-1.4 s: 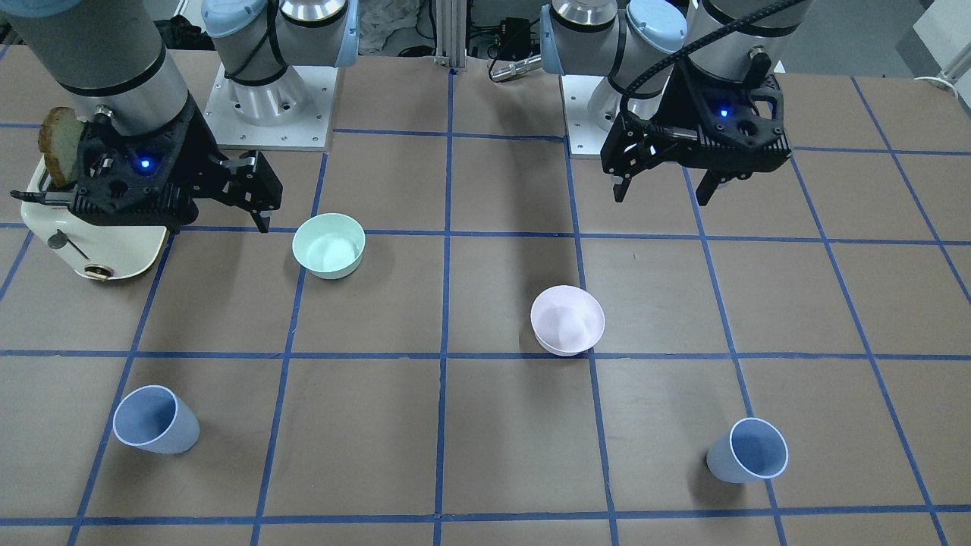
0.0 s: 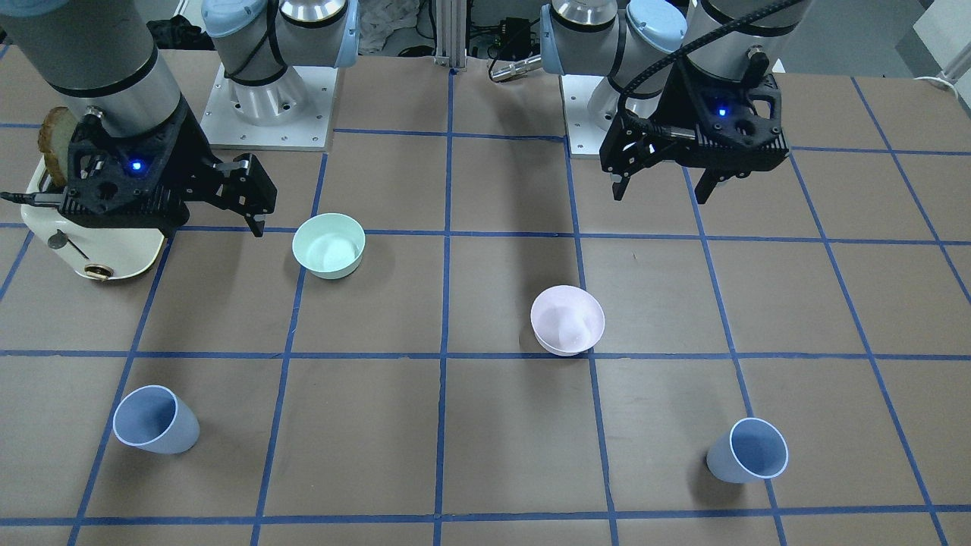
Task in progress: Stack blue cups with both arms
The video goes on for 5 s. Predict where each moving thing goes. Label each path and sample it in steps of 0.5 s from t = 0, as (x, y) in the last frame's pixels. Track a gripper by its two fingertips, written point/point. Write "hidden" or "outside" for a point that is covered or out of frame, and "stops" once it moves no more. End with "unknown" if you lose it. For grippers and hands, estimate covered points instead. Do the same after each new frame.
blue cup: (748, 450) (748, 450) (748, 450) (748, 450) (746, 450) (688, 435) (592, 410) (499, 383) (472, 363) (453, 347) (444, 341)
robot's left gripper: (692, 201)/(617, 197) (695, 208)/(620, 206) (734, 362)/(663, 364) (768, 442)/(702, 448) (753, 448)/(707, 452) (722, 448)/(720, 448) (620, 417)/(617, 417) (473, 372)/(470, 372) (436, 340)/(434, 339) (429, 328)/(425, 328) (470, 318)/(423, 311)
robot's right gripper: (259, 231)/(178, 232) (259, 231)/(179, 232) (259, 231)/(178, 232) (259, 231)/(178, 231) (261, 231)/(181, 231) (262, 231)/(181, 231) (260, 230)/(179, 231) (258, 232)/(178, 232) (256, 233)/(176, 233) (252, 233)/(172, 233) (231, 237)/(149, 235)

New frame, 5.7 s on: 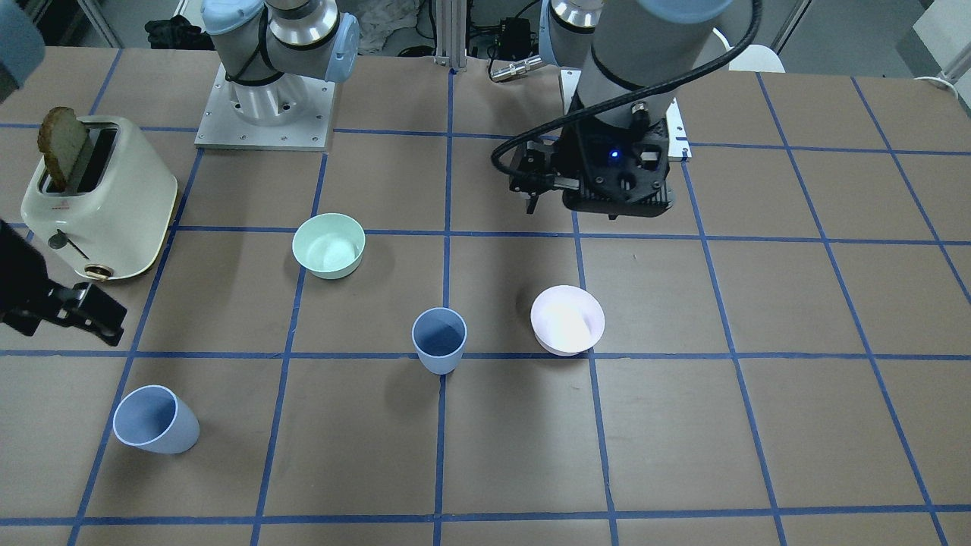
blue cup: (155, 420) (155, 420) (155, 420) (155, 420) (155, 420) (155, 420) (151, 420) (148, 420) (144, 420) (240, 384) (336, 348)
robot's left gripper: (608, 215)/(534, 210) (654, 202)/(581, 197) (669, 192)/(595, 189) stops
robot's right gripper: (117, 338)/(39, 329) (102, 405)/(31, 395) (113, 412)/(46, 403) (117, 411)/(51, 402) (117, 410)/(50, 401) (125, 411)/(59, 402) (138, 421)/(75, 413) (151, 418)/(118, 413) (126, 421)/(123, 421) (175, 401)/(172, 401) (312, 350)/(309, 350)

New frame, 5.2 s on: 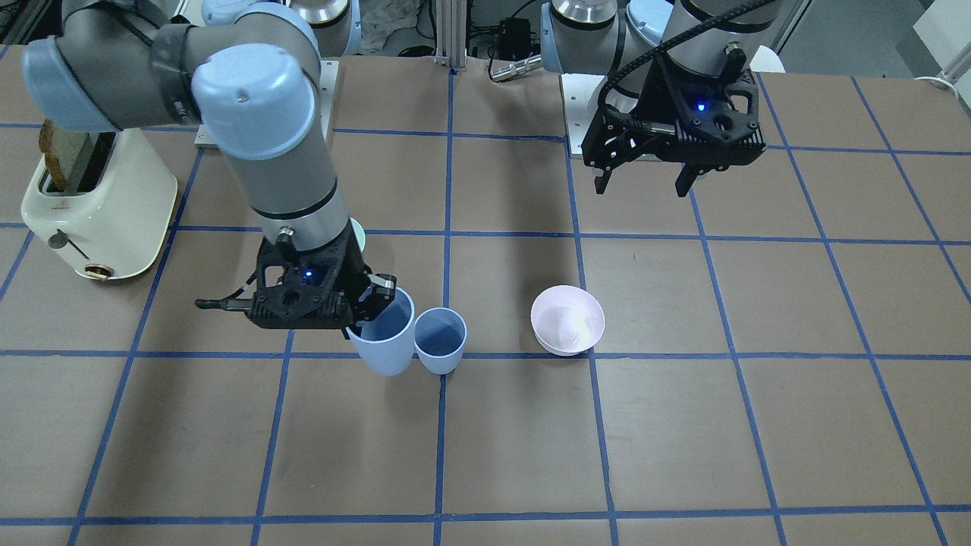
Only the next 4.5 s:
blue cup: (382, 331) (407, 324) (432, 317) (437, 319) (438, 323) stops
robot's right gripper: (366, 328)/(363, 328) (399, 315)/(396, 315) (410, 315)/(406, 315) (411, 315)/(408, 315) (425, 315)/(394, 316) (380, 322)/(313, 326) (244, 274)/(159, 276) (226, 242)/(140, 242) stops

